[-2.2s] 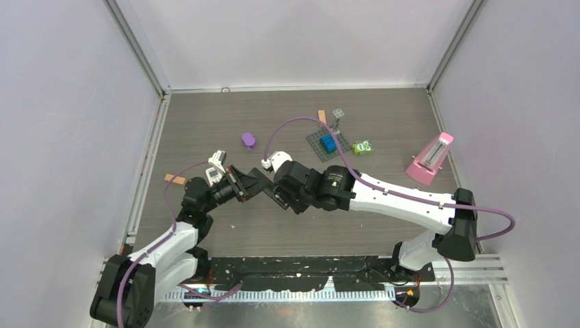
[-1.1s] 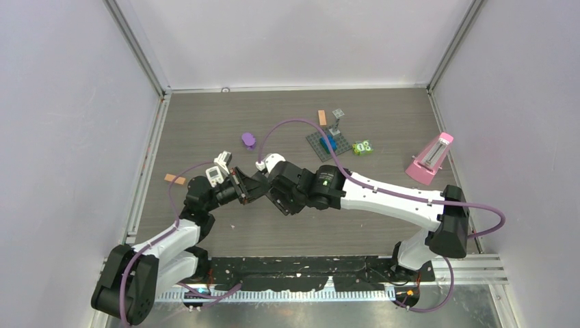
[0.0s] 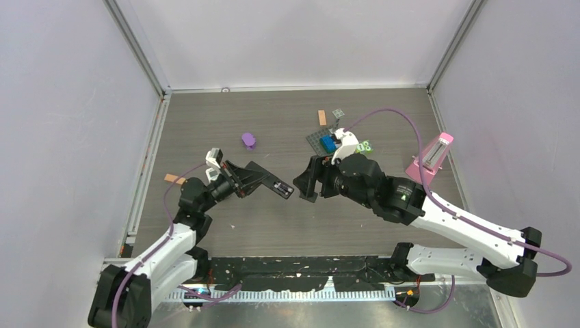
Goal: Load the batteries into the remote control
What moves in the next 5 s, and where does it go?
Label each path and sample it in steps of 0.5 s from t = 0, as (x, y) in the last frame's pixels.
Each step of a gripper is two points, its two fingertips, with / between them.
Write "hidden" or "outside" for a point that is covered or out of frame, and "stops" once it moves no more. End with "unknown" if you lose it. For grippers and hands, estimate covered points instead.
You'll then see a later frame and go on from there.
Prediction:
black remote control: (270, 179) (263, 162) (263, 162) (262, 162) (262, 162) (261, 162) (260, 163) (259, 164) (258, 164) (257, 164) (251, 170)
robot's left gripper: (268, 174)/(267, 172) (260, 157)/(259, 155) (260, 156)/(259, 154) (259, 156)/(258, 154) (258, 156)/(257, 154) (258, 156)/(257, 154) (258, 156)/(257, 155) (257, 156)/(256, 155) (257, 156)/(256, 155) (254, 157)/(254, 156) (248, 166)/(248, 164)
robot's right gripper: (295, 180)/(316, 176) (284, 168)/(301, 169) (284, 163)/(296, 166) (285, 162)/(290, 164) (282, 164)/(288, 166) (279, 164)/(284, 167) (276, 166)/(279, 167) (273, 166)/(280, 169) (273, 166)/(276, 167) (276, 163)/(290, 169) (296, 177)/(316, 175)

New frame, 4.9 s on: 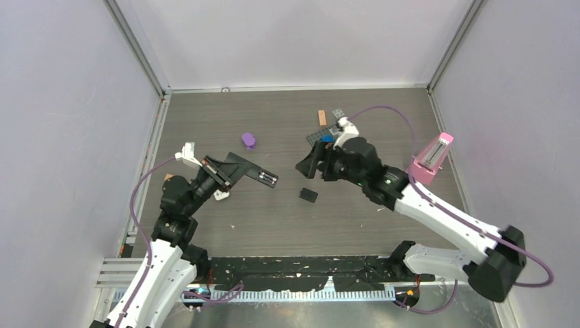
robot's right gripper: (297, 167)/(317, 167) (308, 205)/(325, 192) (306, 203)/(320, 189) (307, 201)/(314, 193) (309, 200)/(315, 195) (302, 193)/(314, 182) (307, 207)/(320, 196) (308, 209)/(319, 198) (310, 207)/(318, 199) (302, 195)/(309, 188) (278, 199)/(284, 189)

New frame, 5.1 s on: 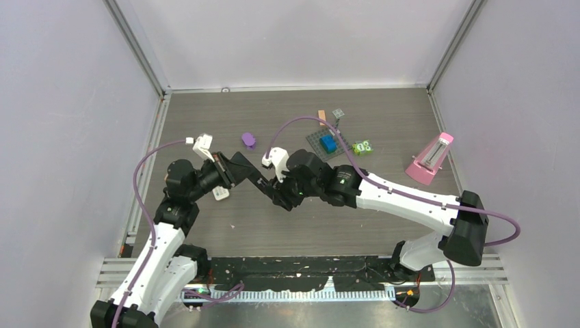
robot's right gripper: (276, 200)/(282, 190) (268, 195)/(276, 186) (267, 195)/(274, 186) (269, 197)/(276, 187) (268, 198)/(275, 188) (268, 198)/(275, 188) (267, 197)/(274, 187) (266, 195)/(275, 185) (266, 194)/(275, 185) (266, 193)/(275, 184) (263, 191)/(274, 181)

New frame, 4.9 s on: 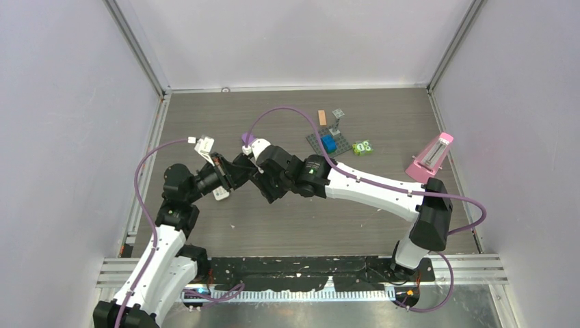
black remote control: (253, 176) (254, 176) (249, 171) (256, 154) (256, 150) (256, 149) (257, 153) (260, 159) (261, 166) (261, 167) (270, 161)
black battery cover: hidden hidden (262, 183) (272, 162) (273, 157) (273, 157) (273, 164) (274, 174) (273, 183) (273, 185) (279, 177)
robot's left gripper: (256, 169)/(257, 170) (258, 171)/(259, 172) (249, 166)/(250, 165) (254, 147)/(254, 145) (252, 144)/(252, 142) (255, 142)/(254, 140) (254, 146)/(254, 145) (260, 151)/(260, 151) (262, 158)/(262, 158) (263, 159)/(262, 160) (239, 152)/(253, 151)
robot's right gripper: (264, 192)/(274, 182) (255, 186)/(270, 174) (273, 177)/(296, 163) (274, 158)/(289, 160) (265, 156)/(269, 158) (260, 154)/(264, 156) (263, 158)/(276, 161) (267, 168)/(277, 160) (267, 179)/(271, 170) (266, 178)/(267, 176) (274, 171)/(276, 170)

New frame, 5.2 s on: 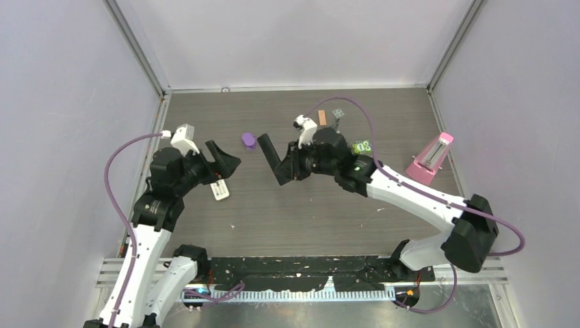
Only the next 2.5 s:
black remote control: (273, 159) hidden hidden (238, 179) stops
black battery cover: (281, 175) hidden hidden (241, 190) stops
robot's left gripper: (220, 164)/(239, 159) (190, 186)/(215, 177) (185, 199)/(212, 185) (184, 197)/(212, 187) stops
robot's right gripper: (276, 171)/(279, 170) (252, 183)/(256, 181) (252, 182)/(255, 180) (242, 187)/(254, 181) (244, 189)/(254, 185) (302, 171)/(328, 167)

